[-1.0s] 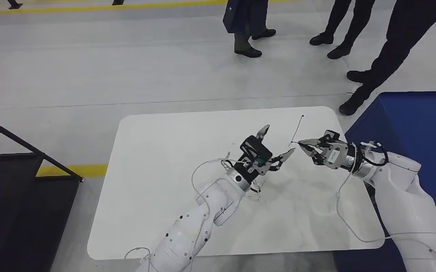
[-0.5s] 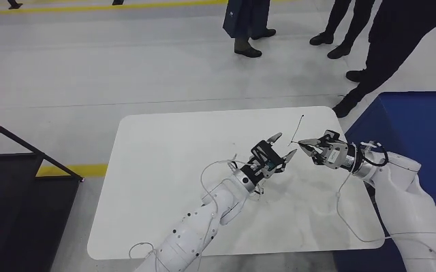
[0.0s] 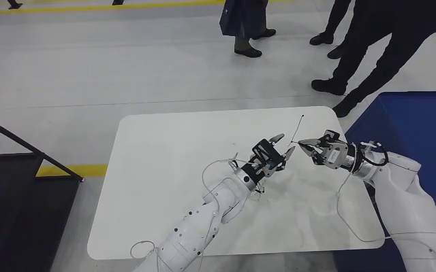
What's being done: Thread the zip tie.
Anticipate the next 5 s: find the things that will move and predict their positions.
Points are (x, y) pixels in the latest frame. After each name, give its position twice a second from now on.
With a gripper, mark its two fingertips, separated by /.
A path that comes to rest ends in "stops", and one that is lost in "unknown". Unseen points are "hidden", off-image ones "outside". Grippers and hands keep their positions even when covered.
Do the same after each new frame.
black zip tie: (296, 132) (301, 134) (299, 133) (305, 133) (305, 130) (301, 132) (282, 170) (265, 161) (257, 176) (249, 176) (248, 175)
robot's left gripper: (283, 133)/(296, 147) (290, 141)/(290, 141) (290, 144)/(291, 145) (292, 147)/(293, 148) (265, 127)/(288, 150) (227, 113)/(259, 123) stops
robot's right gripper: (297, 142)/(297, 142) (297, 142)/(297, 142) (301, 137)/(301, 137) (315, 122)/(315, 122) (319, 119)/(319, 119) (319, 119)/(319, 119) (289, 162)/(288, 162) (281, 147)/(280, 148) (256, 166)/(256, 166) (251, 159)/(256, 176) (353, 104)/(326, 118)

